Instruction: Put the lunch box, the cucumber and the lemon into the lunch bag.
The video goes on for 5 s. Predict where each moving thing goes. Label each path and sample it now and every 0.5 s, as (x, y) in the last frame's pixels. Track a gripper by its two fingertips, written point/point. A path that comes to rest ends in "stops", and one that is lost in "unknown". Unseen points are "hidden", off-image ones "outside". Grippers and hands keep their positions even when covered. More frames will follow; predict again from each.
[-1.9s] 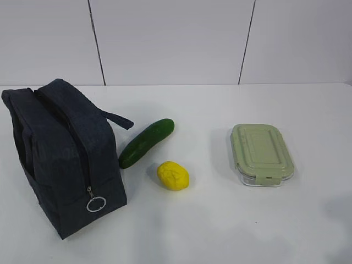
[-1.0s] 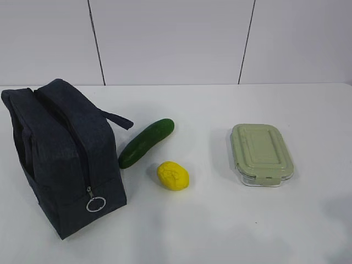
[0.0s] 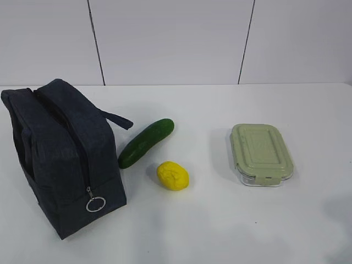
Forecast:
robot's right gripper: outside outside outside outside outside (333, 81)/outside (341, 78)/outside (327, 112)/(338, 122) (315, 123)/(325, 133) (303, 127)/(311, 140) (301, 130)/(310, 143)

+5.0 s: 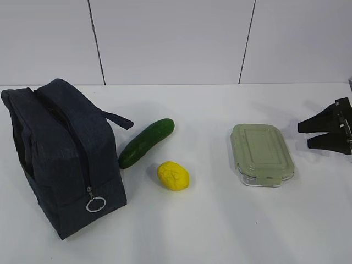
robot's right gripper: (301, 130)/(310, 143) (301, 130)/(312, 147) (289, 135)/(300, 152) (284, 138)/(294, 155) (277, 138)/(287, 155) (277, 141)/(287, 157) (277, 141)/(287, 157) (276, 140)/(287, 157) (272, 143)/(283, 160) stops

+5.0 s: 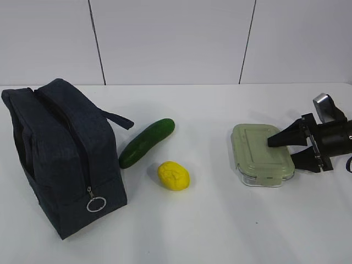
green-lidded lunch box: (262, 155) (262, 155) (262, 155) (262, 155) (262, 155) (259, 155) (257, 154) (255, 154) stops
robot's right gripper: (271, 145)/(282, 162) (271, 144)/(282, 162) (271, 144)/(282, 162) (273, 143)/(284, 159) (269, 144)/(280, 159) (265, 144)/(276, 160) (266, 145)/(276, 159) stops

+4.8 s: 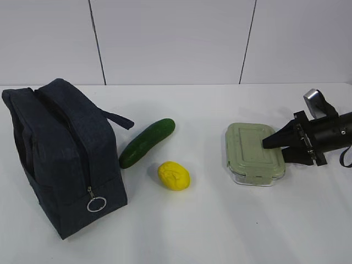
green-lidded lunch box: (255, 153) (254, 151) (254, 151) (253, 150) (250, 147) (247, 143) (244, 140) (245, 124) (246, 110) (247, 100) (249, 102)
robot's right gripper: (267, 146)/(274, 157) (266, 144)/(273, 155) (266, 143)/(273, 155) (265, 143)/(273, 154) (265, 142)/(272, 154) (265, 137)/(273, 149) (257, 133)/(265, 145) (259, 119)/(266, 132) (260, 104)/(268, 118) (262, 92)/(270, 107) (263, 93)/(271, 108)

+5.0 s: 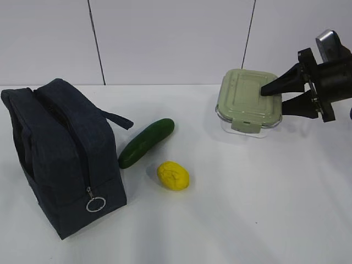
green-lidded lunch box: (249, 102) (250, 103) (250, 103) (250, 103) (250, 103) (250, 103) (250, 103) (250, 103) (250, 103) (250, 103) (231, 97)
dark blue lunch bag: (67, 157) (67, 157) (67, 157) (67, 157) (67, 157) (67, 157) (71, 155) (76, 153) (77, 152) (79, 155) (79, 161)
robot's left gripper: outside outside outside/(12, 102) (12, 125)/(22, 96) (17, 129)/(27, 101) (18, 128)/(29, 102) (31, 135)/(45, 110) (42, 135)/(52, 114) (39, 125)/(49, 104) (44, 120)/(45, 118) (37, 130)/(37, 130)
robot's right gripper: (263, 93)/(271, 108) (263, 95)/(272, 109) (263, 95)/(272, 109) (263, 95)/(272, 109) (263, 95)/(272, 109) (263, 95)/(272, 109) (263, 95)/(272, 109) (263, 95)/(272, 109) (263, 95)/(272, 109) (263, 95)/(272, 109) (256, 95)/(265, 110)

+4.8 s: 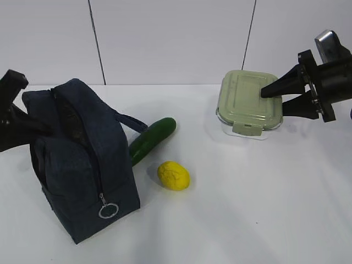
green-lidded lunch box: (250, 103) (212, 90) (174, 77) (132, 70) (109, 87) (89, 106) (83, 124) (98, 141) (89, 142) (82, 145) (73, 143)
dark blue lunch bag: (82, 159) (77, 163) (71, 167) (68, 169) (69, 170) (69, 171) (71, 172) (74, 171) (68, 169) (66, 170) (57, 170)
robot's left gripper: (46, 130)/(46, 130) (26, 135)/(26, 135) (26, 139)/(26, 139) (26, 139)/(26, 139) (27, 137)/(27, 137) (28, 138)/(28, 138) (31, 135)/(31, 135) (34, 133)/(34, 133) stops
robot's right gripper: (263, 95)/(272, 109) (231, 92)/(241, 106) (197, 80)/(207, 97) (152, 54)/(165, 73) (117, 84)/(132, 102) (95, 90)/(111, 107) (108, 112)/(125, 124) (115, 126)/(133, 134) (93, 126)/(113, 130) (77, 134)/(99, 135) (61, 128)/(83, 130)

